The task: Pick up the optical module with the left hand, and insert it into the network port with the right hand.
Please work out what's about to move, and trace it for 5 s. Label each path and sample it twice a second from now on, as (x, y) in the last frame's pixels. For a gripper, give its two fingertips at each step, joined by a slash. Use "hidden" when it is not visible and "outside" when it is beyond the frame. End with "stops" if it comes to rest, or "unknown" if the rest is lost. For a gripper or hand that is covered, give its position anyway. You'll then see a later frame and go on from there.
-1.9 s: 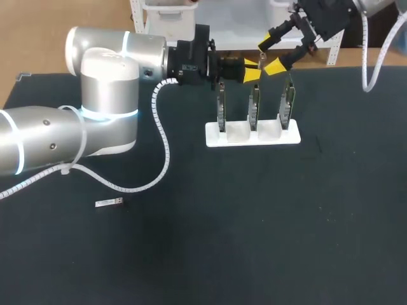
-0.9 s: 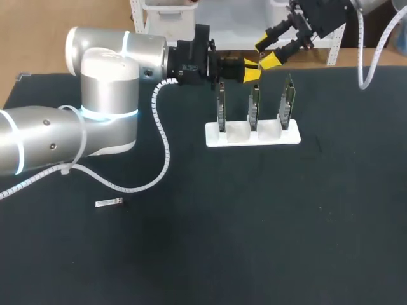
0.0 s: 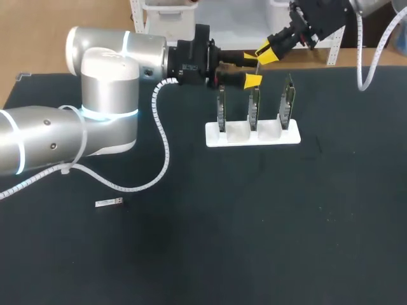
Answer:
robot's left gripper: (258, 64)/(260, 78) (258, 59)/(261, 82) (243, 54)/(250, 79) (234, 60)/(242, 86) (236, 58)/(243, 82) (241, 57)/(246, 82) (243, 59)/(248, 84) (244, 63)/(248, 88) stops

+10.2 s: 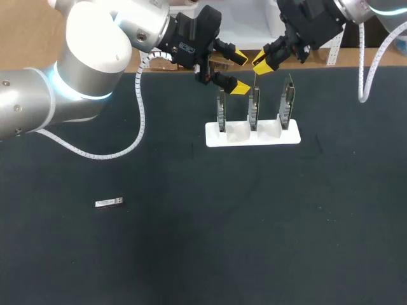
robot's right gripper: (256, 70)/(256, 66) (256, 70)/(256, 66) (257, 68)/(256, 64) (258, 69)/(257, 64) (256, 71)/(256, 66) (257, 70)/(257, 66) (258, 69)/(257, 65) (257, 70)/(256, 66) (256, 73)/(255, 69) (256, 76)/(256, 73) (256, 79)/(255, 71)

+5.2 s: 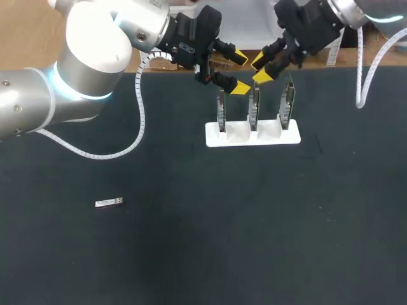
silver optical module: (256, 81) (256, 82) (256, 82) (256, 82) (256, 83) (256, 87) (255, 90) stops
robot's right gripper: (256, 79)/(255, 67) (272, 70)/(272, 61) (272, 66)/(272, 66) (263, 64)/(263, 64) (254, 68)/(254, 67) (254, 74)/(254, 74) (253, 80)/(253, 80) (254, 73)/(254, 73) (254, 77)/(254, 76) (255, 79)/(255, 79) (254, 81)/(254, 81)

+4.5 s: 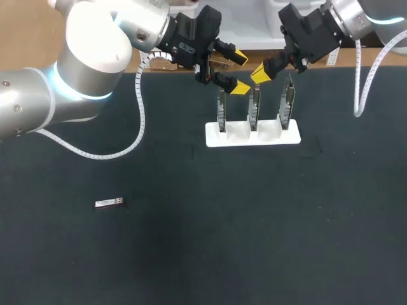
robot's left gripper: (245, 62)/(246, 89) (245, 62)/(246, 89) (245, 62)/(246, 89) (245, 62)/(246, 89) (245, 62)/(246, 89) (245, 62)/(246, 89) (245, 62)/(246, 89) (241, 51)/(243, 79) (197, 62)/(198, 94) (142, 109)/(146, 144) (112, 157)/(114, 195)
robot's right gripper: (255, 79)/(255, 79) (254, 81)/(254, 81) (268, 64)/(268, 64) (304, 64)/(304, 64) (309, 68)/(309, 68) (308, 67)/(308, 67) (310, 72)/(305, 61) (311, 76)/(304, 58) stops

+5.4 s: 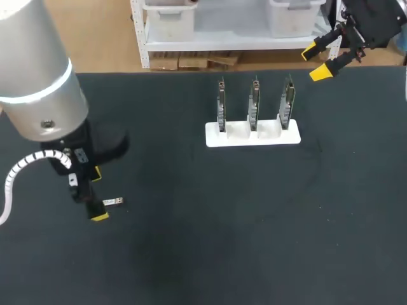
robot's left gripper: (97, 178)/(103, 214) (98, 188)/(99, 222) (104, 183)/(101, 215) (106, 183)/(107, 216) (107, 181)/(108, 215) (93, 192)/(94, 229) (87, 192)/(87, 228) (98, 194)/(98, 231) (97, 198)/(97, 236) (95, 197)/(95, 232) (97, 193)/(97, 227)

